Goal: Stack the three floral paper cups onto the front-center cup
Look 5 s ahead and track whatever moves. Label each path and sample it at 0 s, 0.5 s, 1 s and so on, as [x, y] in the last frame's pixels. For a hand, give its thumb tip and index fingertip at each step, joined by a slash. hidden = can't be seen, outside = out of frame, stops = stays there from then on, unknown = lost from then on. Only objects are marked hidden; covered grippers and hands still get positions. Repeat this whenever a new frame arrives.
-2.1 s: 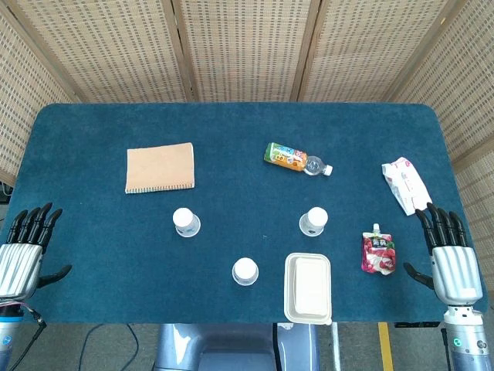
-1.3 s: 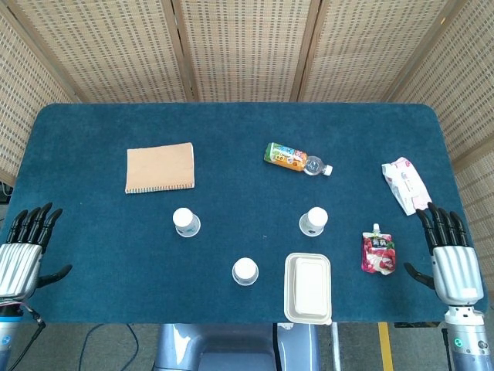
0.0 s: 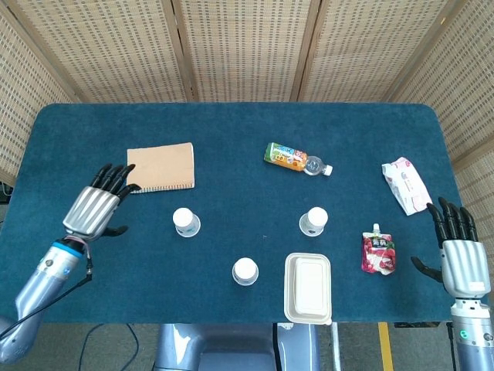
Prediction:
white floral paper cup: [186, 223] [186, 223] [186, 223] [187, 224] [197, 231] [225, 249] [239, 264] [245, 271] stops
left robot hand: [127, 227]/[140, 188] [162, 224]/[178, 189] [170, 228]/[187, 196] [173, 230]/[189, 200] [182, 238]/[196, 207] [207, 255]/[222, 227] [220, 266]/[240, 237] [219, 266]/[248, 226] [179, 253]/[197, 206] [96, 252]/[96, 199] [87, 250]/[83, 196]
right robot hand: [411, 257]/[428, 204] [418, 254]/[436, 201] [422, 253]/[443, 200] [424, 253]/[445, 199] [423, 253]/[445, 200] [425, 253]/[448, 199] [430, 252]/[456, 199] [432, 253]/[457, 199] [426, 251]/[448, 199] [405, 237]/[411, 197] [340, 225]/[333, 188]

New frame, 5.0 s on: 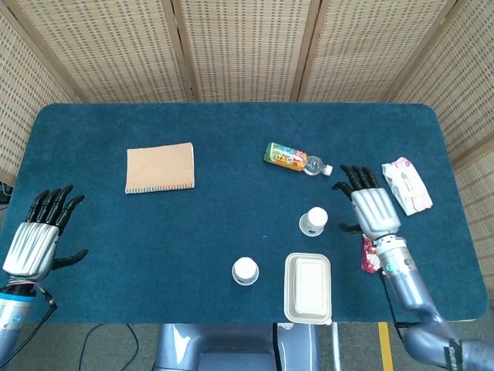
white floral paper cup: [313, 222] [313, 222] [313, 222] [313, 222] [309, 221] [299, 226] [280, 254] [260, 266] [249, 269] stops
left robot hand: [87, 250]/[83, 196] [85, 249]/[81, 194] [86, 249]/[82, 194] [87, 249]/[82, 194] [86, 246]/[82, 193] [85, 246]/[80, 193] [84, 245]/[77, 191] [81, 244]/[74, 190] stops
right robot hand: [340, 225]/[333, 188] [322, 220]/[315, 192] [326, 226]/[318, 197] [326, 231]/[317, 202] [319, 230]/[313, 205] [310, 236]/[303, 211] [294, 265]/[283, 238] [274, 277]/[262, 250] [264, 280]/[252, 251] [265, 280]/[253, 248] [275, 273]/[262, 239]

